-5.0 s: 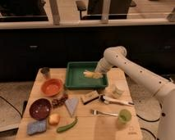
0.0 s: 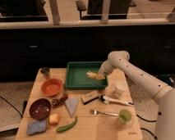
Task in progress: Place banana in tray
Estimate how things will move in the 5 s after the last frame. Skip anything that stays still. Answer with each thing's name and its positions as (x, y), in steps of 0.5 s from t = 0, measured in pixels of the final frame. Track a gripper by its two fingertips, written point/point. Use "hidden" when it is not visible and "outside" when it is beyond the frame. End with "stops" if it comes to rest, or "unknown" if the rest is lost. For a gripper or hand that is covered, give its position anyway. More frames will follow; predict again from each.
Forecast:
yellow banana: (94, 75) (94, 76) (94, 76) (95, 76) (95, 77) (95, 77) (95, 77) (95, 78) (95, 78) (95, 81) (95, 82)
robot's right gripper: (97, 79)/(98, 74) (97, 80)/(99, 74) (98, 80)/(99, 74) (98, 80)/(99, 74) (98, 80)/(99, 74) (98, 80)/(99, 74) (98, 80)/(100, 74) (98, 81)/(100, 74) (98, 81)/(100, 73) (98, 84)/(102, 71) (99, 84)/(103, 71)

